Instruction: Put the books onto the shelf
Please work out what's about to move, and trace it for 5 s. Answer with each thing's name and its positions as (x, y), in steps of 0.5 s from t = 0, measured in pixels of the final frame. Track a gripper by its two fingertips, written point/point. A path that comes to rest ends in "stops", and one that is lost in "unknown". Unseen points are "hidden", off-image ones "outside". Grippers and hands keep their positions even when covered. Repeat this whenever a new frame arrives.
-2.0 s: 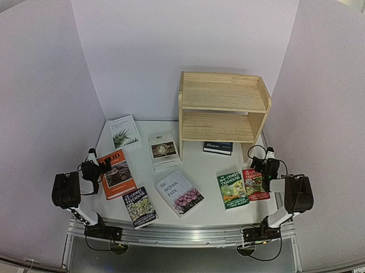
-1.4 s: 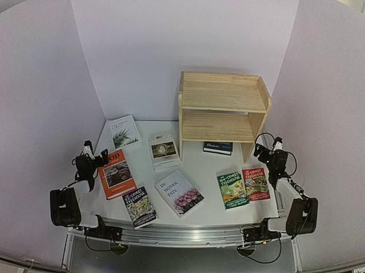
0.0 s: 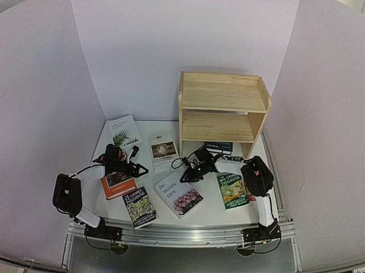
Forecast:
pink Designer Fate book with flowers: (178, 194) (177, 188) (176, 187) (176, 188) (174, 186) (170, 179) (165, 169) (155, 151) (145, 143) stops
left gripper: (149, 171)/(145, 168) (153, 178)/(150, 171) (157, 181)/(154, 173) (160, 183)/(157, 174) (161, 182)/(156, 173) (160, 179)/(155, 171) (158, 168)/(154, 166) (148, 151)/(145, 152) (140, 143)/(137, 145) (139, 142)/(137, 144) (134, 135)/(127, 138)
right gripper: (180, 181)/(184, 181) (177, 174)/(182, 175) (175, 171)/(179, 174) (172, 172)/(176, 175) (170, 170)/(175, 172) (169, 164)/(173, 168) (171, 156)/(176, 163) (160, 162)/(168, 149) (145, 164)/(153, 151) (147, 155)/(150, 143) (145, 157)/(151, 149)

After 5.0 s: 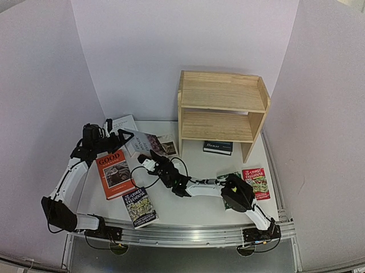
pink Designer Fate book with flowers: (144, 144) (159, 123) (219, 77) (256, 77) (262, 76) stops
left gripper: (134, 134)/(127, 137) (109, 130)/(93, 123) (109, 132)/(92, 127) (111, 136)/(94, 130) (111, 137)/(94, 132) (112, 137)/(95, 132) (113, 138)/(96, 132) (117, 142)/(101, 136) (133, 162)/(123, 155) (151, 177)/(146, 165) (161, 175)/(158, 161)
right gripper: (145, 157)/(151, 149) (162, 134)/(173, 128) (217, 85)/(232, 83) (251, 81)/(263, 82) (257, 82)/(268, 82) (255, 86)/(269, 86) (253, 89)/(270, 89) (258, 93)/(275, 95) (260, 115)/(276, 118) (233, 151)/(242, 152) (205, 168)/(214, 171)

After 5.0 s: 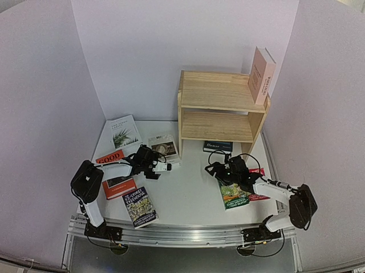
white Afternoon Tea book: (164, 152) (165, 150) (157, 161) (158, 180) (159, 181) (158, 181) (162, 168) (162, 181) (158, 177) (149, 165) (140, 153)
left gripper: (161, 175)/(158, 161) (159, 171)/(158, 160) (148, 179)/(149, 169) (143, 197)/(148, 188) (143, 197)/(148, 188) (145, 194)/(144, 173) (140, 169)/(134, 146) (144, 177)/(142, 156) (143, 182)/(140, 162) (137, 166)/(134, 156) (131, 151)/(128, 150)
right gripper: (205, 168)/(214, 171) (200, 162)/(209, 166) (185, 170)/(194, 173) (165, 172)/(175, 178) (161, 178)/(168, 183) (160, 179)/(165, 182) (164, 168)/(169, 171) (163, 183)/(168, 185) (161, 180)/(166, 181) (155, 175)/(163, 167) (149, 171)/(160, 153)

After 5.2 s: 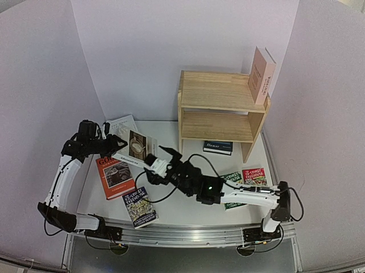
white Afternoon Tea book: (135, 148) (136, 149) (138, 150) (140, 150) (147, 142) (168, 125) (201, 106) (234, 86) (246, 78) stops
left gripper: (128, 143)/(125, 147) (128, 144)/(126, 147) (129, 145)/(126, 148) (129, 140)/(123, 147) (115, 123)/(102, 129) (99, 115)/(84, 112) (103, 125)/(88, 121) (107, 135)/(93, 130) (109, 139)/(95, 134) stops
right gripper: (147, 168)/(159, 146) (142, 167)/(153, 147) (138, 166)/(146, 148) (137, 164)/(143, 149) (147, 152)/(156, 143) (168, 132)/(183, 127) (198, 110)/(213, 108) (228, 88)/(243, 88) (240, 80)/(255, 81) (239, 82)/(256, 83) (240, 84)/(258, 86)

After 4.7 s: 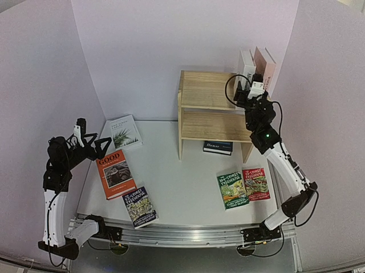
white Afternoon Tea book: (245, 77) (246, 78) (250, 77) (251, 77) (251, 77) stops
right gripper: (239, 81)/(258, 83) (240, 86)/(259, 88) (245, 85)/(264, 87) (246, 89)/(265, 91) (248, 92)/(266, 95) (248, 95)/(263, 97) (248, 96)/(257, 97) (248, 95)/(253, 96) (250, 91)/(254, 93) stops

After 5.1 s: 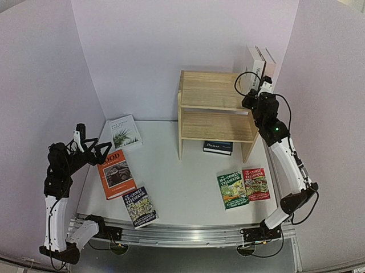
dark blue Humor book: (218, 140) (218, 140) (218, 140) (218, 140) (218, 140) (218, 140) (218, 140) (218, 140) (217, 139) (208, 148) (198, 157)
green 104-Storey Treehouse book: (233, 191) (233, 191) (233, 191) (233, 191) (233, 191) (233, 191) (233, 191) (233, 191) (233, 191) (233, 195) (233, 200)
right gripper: (251, 89)/(255, 90) (242, 108)/(246, 109) (233, 128)/(237, 128) (223, 150)/(227, 149) (217, 164)/(220, 162) (223, 154)/(226, 153) (227, 152)/(230, 151) (228, 151)/(231, 150) (228, 150)/(231, 149) (222, 160)/(225, 158) (216, 169)/(219, 168)

